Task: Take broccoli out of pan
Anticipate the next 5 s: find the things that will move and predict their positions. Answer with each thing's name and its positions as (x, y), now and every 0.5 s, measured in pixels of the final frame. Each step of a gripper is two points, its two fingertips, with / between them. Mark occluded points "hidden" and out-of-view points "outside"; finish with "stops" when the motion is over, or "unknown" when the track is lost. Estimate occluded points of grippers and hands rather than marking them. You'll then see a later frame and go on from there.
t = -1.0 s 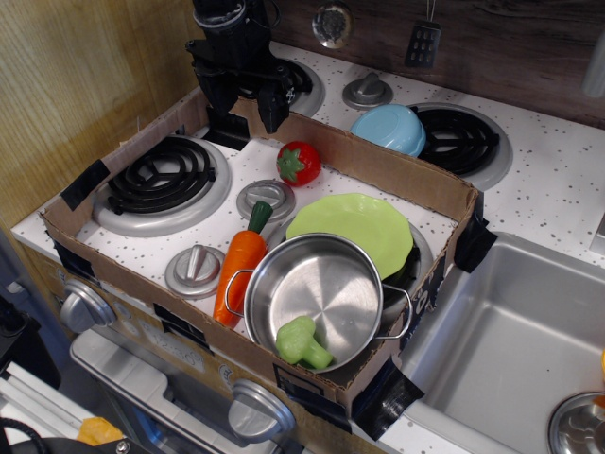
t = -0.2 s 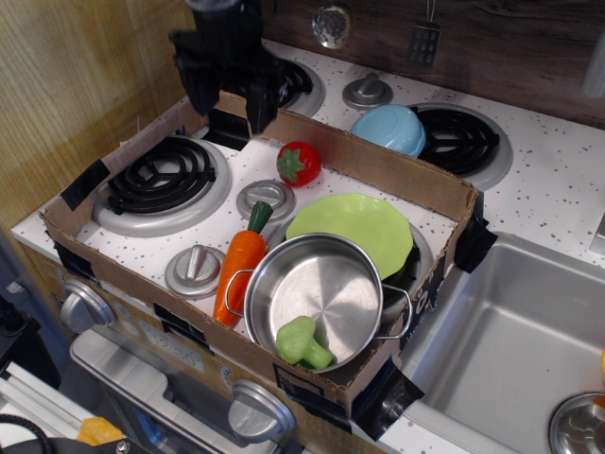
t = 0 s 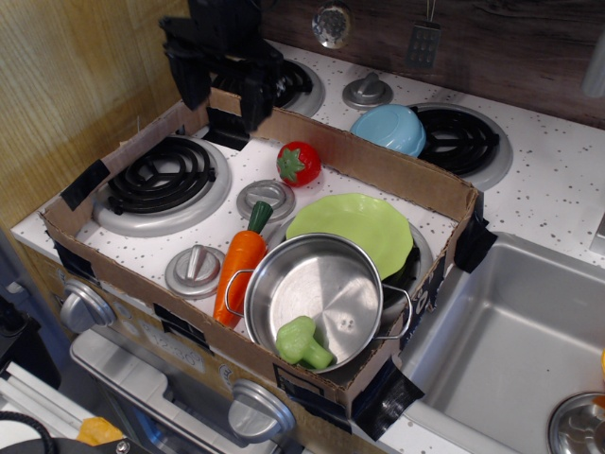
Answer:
green toy broccoli: (302, 343) (302, 343) (302, 343) (302, 343) (302, 343) (302, 343) (319, 341) (310, 286) (281, 204) (239, 184) (203, 203)
black robot gripper: (193, 107)/(251, 130) (175, 143)/(238, 169) (201, 184)/(268, 209) (228, 236)/(300, 262) (263, 272)/(333, 304) (263, 321)/(338, 349) (300, 327)/(340, 345) (296, 270)/(331, 288) (270, 189)/(302, 204) (229, 171)/(258, 185) (195, 192)/(222, 205)

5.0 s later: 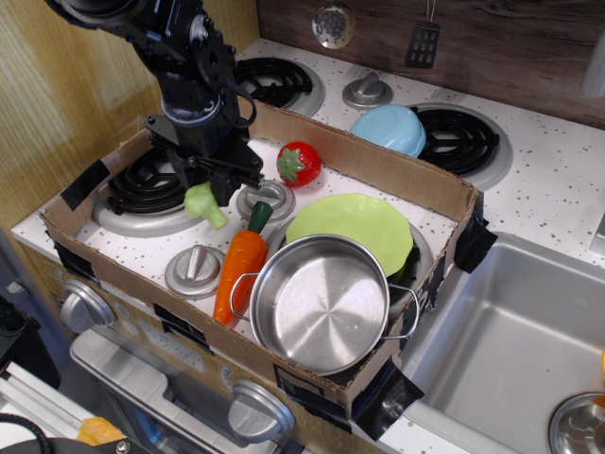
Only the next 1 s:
green toy broccoli: (203, 203) (198, 222) (197, 228)
black robot gripper: (195, 192)/(222, 205) (189, 207)/(218, 222) (177, 194)/(228, 219)

